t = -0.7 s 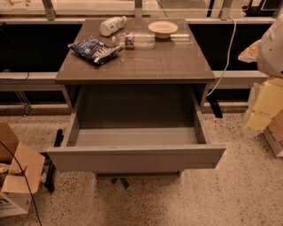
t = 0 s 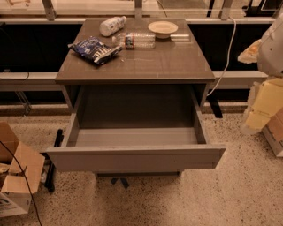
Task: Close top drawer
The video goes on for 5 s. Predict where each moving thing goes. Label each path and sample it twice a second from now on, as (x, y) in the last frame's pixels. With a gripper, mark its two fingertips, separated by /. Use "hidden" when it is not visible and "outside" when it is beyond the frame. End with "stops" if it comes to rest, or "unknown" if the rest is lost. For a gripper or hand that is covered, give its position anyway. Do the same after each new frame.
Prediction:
grey top drawer: (137, 124) (137, 124) (137, 124) (137, 124) (137, 124) (137, 123) (137, 118) (137, 113) (136, 106) (136, 99) (136, 96)
robot gripper with yellow fingers: (239, 59)/(247, 132) (229, 90)/(234, 129) (219, 122)/(222, 126) (207, 131)/(209, 136) (185, 153)/(187, 158) (171, 168)/(173, 172) (170, 164)/(172, 169) (169, 161)/(171, 165) (167, 150)/(169, 154) (165, 141)/(167, 145) (165, 141)/(167, 145)

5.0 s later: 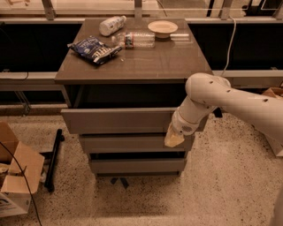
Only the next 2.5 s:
grey top drawer: (136, 96) (136, 93) (136, 90) stops
robot gripper with yellow fingers: (165, 141)/(167, 145) (163, 128)/(165, 132) (161, 114)/(162, 118) (160, 115)/(162, 118) (160, 111)/(164, 128) (160, 106)/(165, 138)

